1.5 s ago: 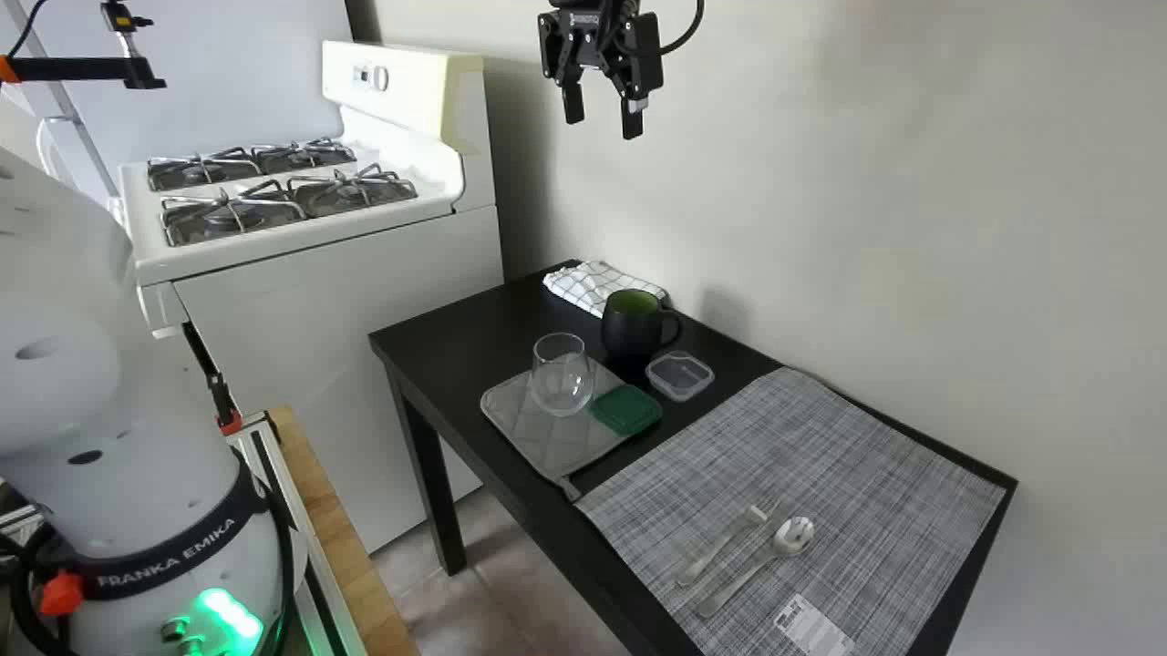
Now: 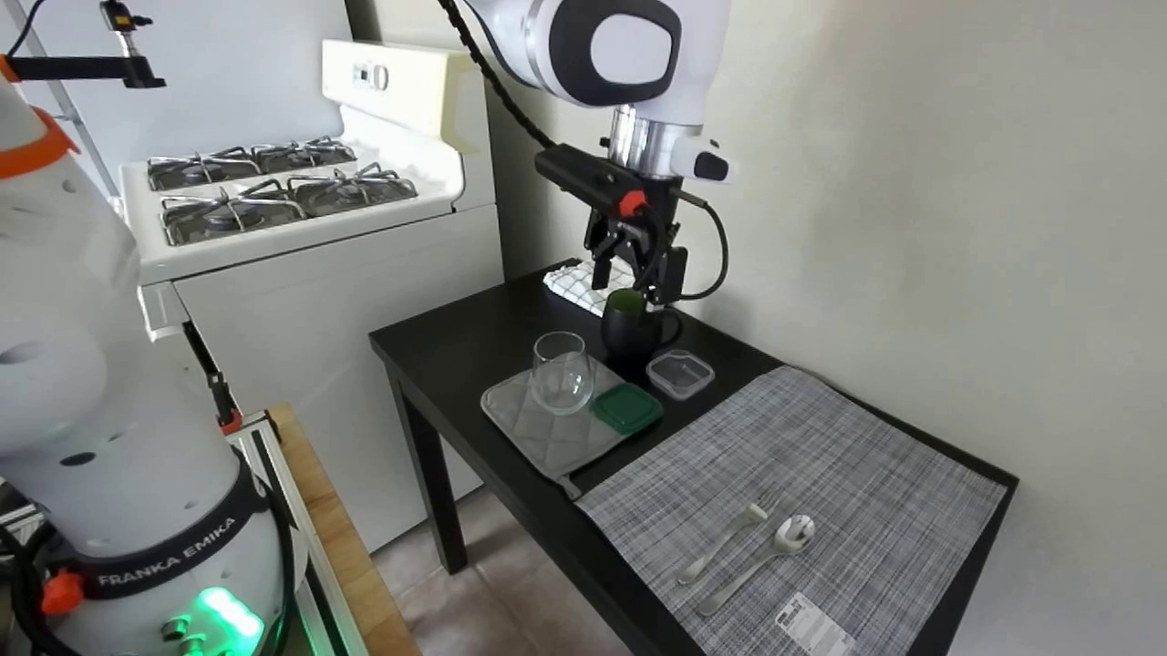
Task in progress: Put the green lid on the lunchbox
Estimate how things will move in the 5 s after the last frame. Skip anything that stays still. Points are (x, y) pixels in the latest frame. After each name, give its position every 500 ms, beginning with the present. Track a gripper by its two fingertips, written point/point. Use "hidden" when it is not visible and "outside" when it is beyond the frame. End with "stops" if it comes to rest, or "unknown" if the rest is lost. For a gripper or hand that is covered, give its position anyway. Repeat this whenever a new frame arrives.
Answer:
gripper: (643, 327)/(601, 293) (667, 382)/(622, 345) (663, 409)/(620, 366) (667, 416)/(624, 375) (671, 422)/(630, 380) (663, 426)/(638, 399) (660, 416)/(653, 408) (661, 409)/(661, 409) (663, 407)/(662, 406) (679, 415)/(653, 393) (684, 413)/(636, 380)

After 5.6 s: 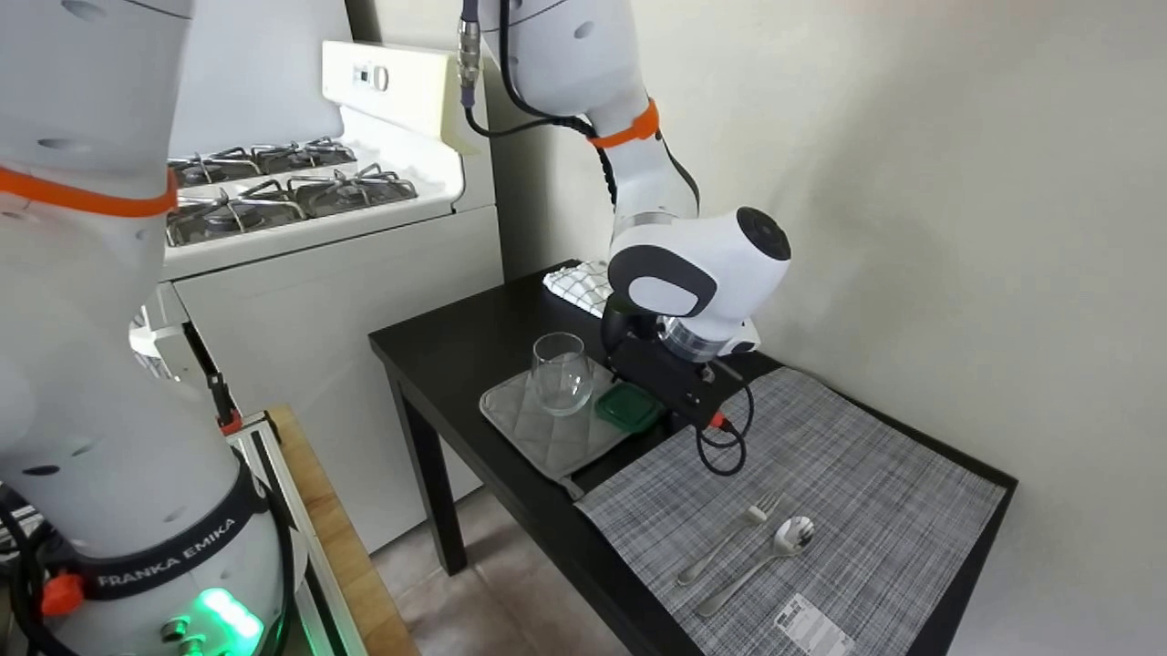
green lid: (629, 406) (626, 406) (620, 408) (622, 405) (624, 406) (626, 380) (636, 356) (653, 354) (667, 358) (675, 360) (676, 361)
gripper: (662, 415)/(616, 382) (657, 416)/(615, 388) (651, 417)/(636, 407) (650, 416)/(649, 415) (653, 419)/(652, 417) (653, 394)/(651, 393) (668, 367)/(666, 365) (683, 371)/(681, 369) (699, 372)/(697, 371) stops

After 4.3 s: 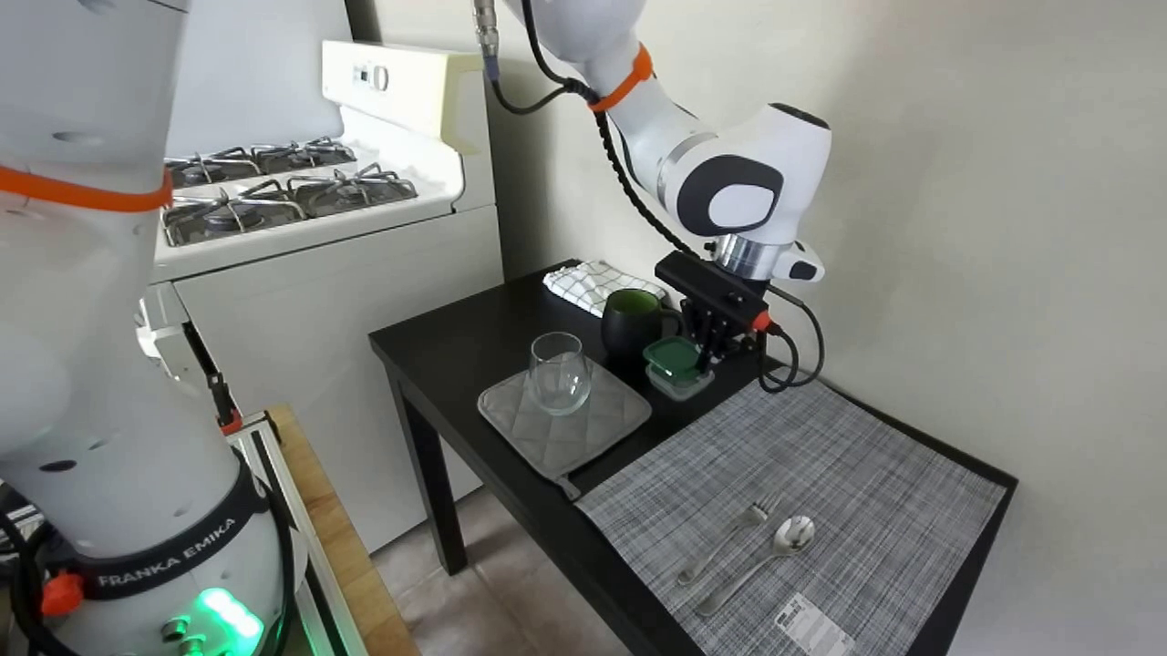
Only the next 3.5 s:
gripper: (705, 371)/(703, 370) (704, 371)/(703, 370) (709, 373)/(707, 372) (705, 374)/(703, 373) (705, 377)/(703, 376) (705, 379)/(702, 377) (720, 385)/(690, 366) (741, 350)/(692, 324)

